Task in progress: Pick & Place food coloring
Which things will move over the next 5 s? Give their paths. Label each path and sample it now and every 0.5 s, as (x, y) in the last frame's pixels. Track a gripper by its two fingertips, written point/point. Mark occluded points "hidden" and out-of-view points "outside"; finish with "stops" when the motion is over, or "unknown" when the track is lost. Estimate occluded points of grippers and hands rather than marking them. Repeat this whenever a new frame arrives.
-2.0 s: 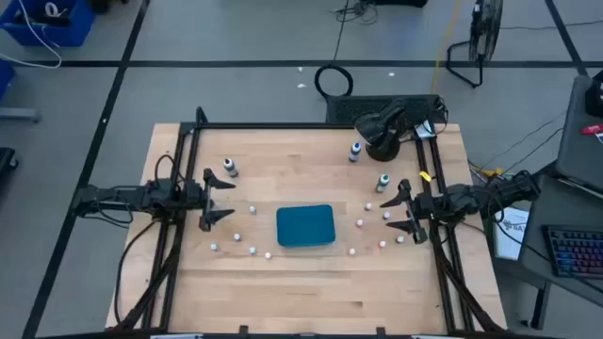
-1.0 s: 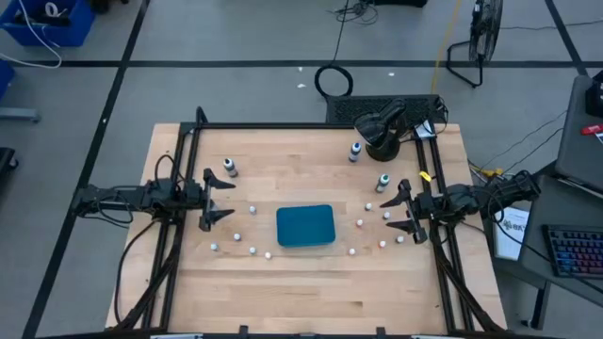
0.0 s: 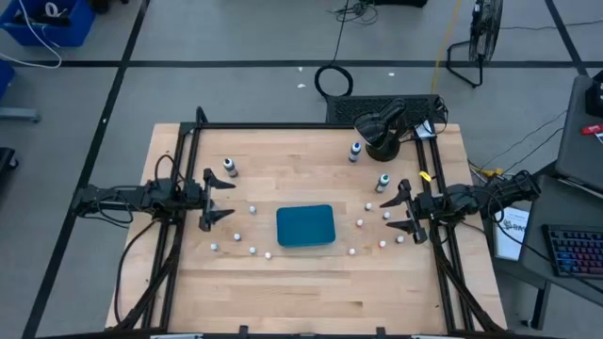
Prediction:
robot's right gripper: (388, 221)/(383, 205) (388, 221)/(383, 205) (392, 217)/(387, 201) (394, 205)/(389, 191) (395, 217)/(387, 206) (395, 240)/(403, 230) (399, 239)/(407, 228) (393, 244)/(401, 235) (395, 241)/(401, 234) (384, 232)/(386, 229) (346, 224)/(346, 220)

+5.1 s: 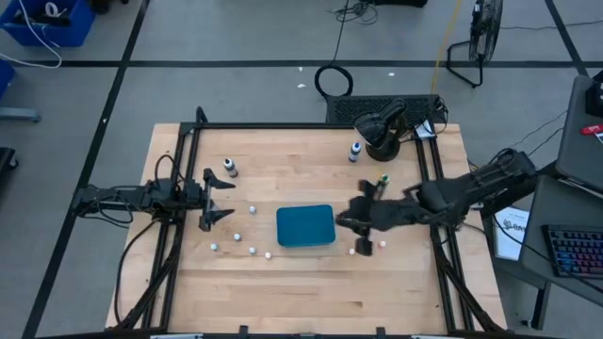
robot's right gripper: (336, 219)/(336, 215) (302, 208)/(302, 205) (307, 223)/(307, 220) (315, 226)/(315, 223) (312, 228)/(312, 215) (354, 214)/(358, 201) (380, 213)/(387, 202) (386, 216)/(393, 207) (381, 221)/(388, 212) stops

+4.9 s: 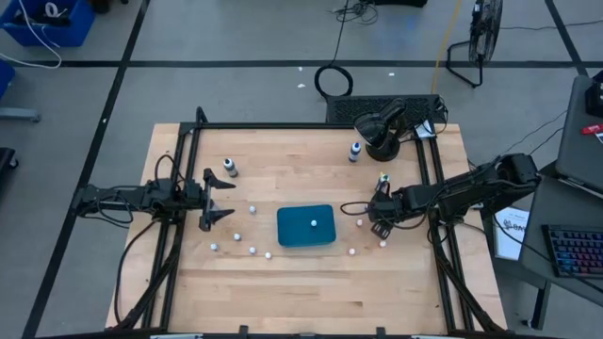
robot's right gripper: (380, 219)/(384, 213) (374, 219)/(376, 217) (340, 215)/(341, 211) (319, 222)/(319, 218) (320, 231)/(320, 228) (322, 233)/(322, 229) (322, 237)/(322, 230) (320, 238)/(319, 227) (335, 228)/(336, 216) (360, 214)/(363, 203) (365, 208)/(368, 198)

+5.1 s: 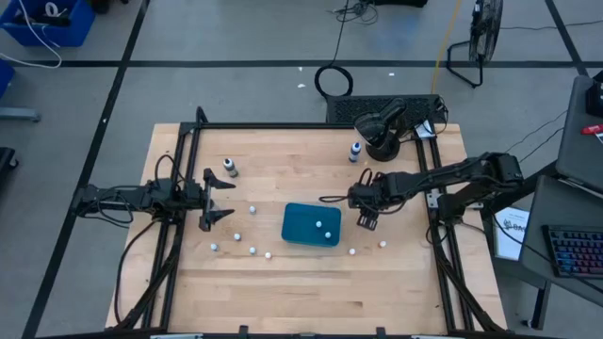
robot's right gripper: (365, 207)/(368, 198) (363, 211)/(367, 203) (362, 211)/(365, 203) (363, 213)/(367, 204) (364, 210)/(365, 207) (358, 205)/(359, 202) (332, 200)/(333, 196) (330, 220)/(330, 217) (328, 222)/(327, 219) (329, 219)/(329, 216) (330, 224)/(329, 214)

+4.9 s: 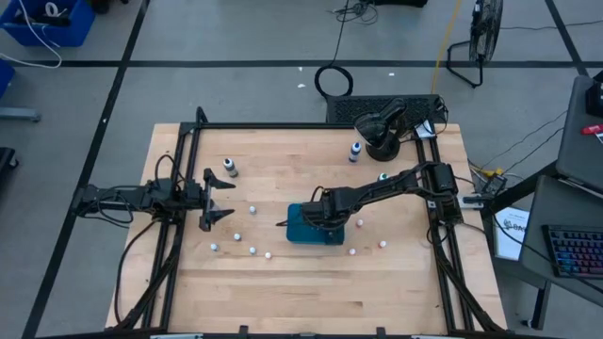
robot's right gripper: (330, 223)/(329, 215) (332, 223)/(331, 212) (352, 218)/(355, 208) (359, 226)/(361, 216) (356, 226)/(358, 216) (354, 228)/(356, 219) (355, 229)/(357, 219) (355, 228)/(356, 220) (353, 224)/(354, 221) (337, 210)/(338, 206) (304, 217)/(304, 213)

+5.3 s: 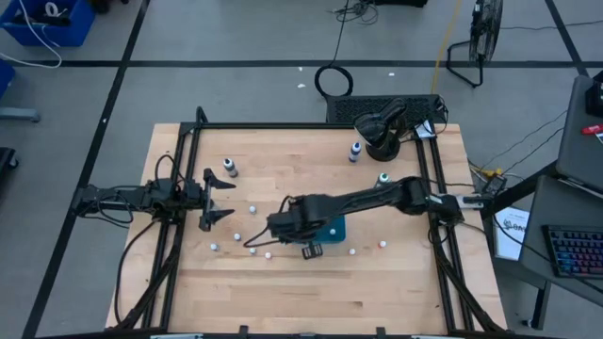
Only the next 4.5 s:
robot's right gripper: (303, 232)/(302, 228) (296, 234)/(295, 230) (299, 234)/(298, 231) (301, 237)/(298, 226) (316, 227)/(316, 215) (373, 245)/(376, 235) (379, 251)/(382, 242) (379, 251)/(382, 242) (378, 251)/(381, 242) (372, 247)/(373, 244)

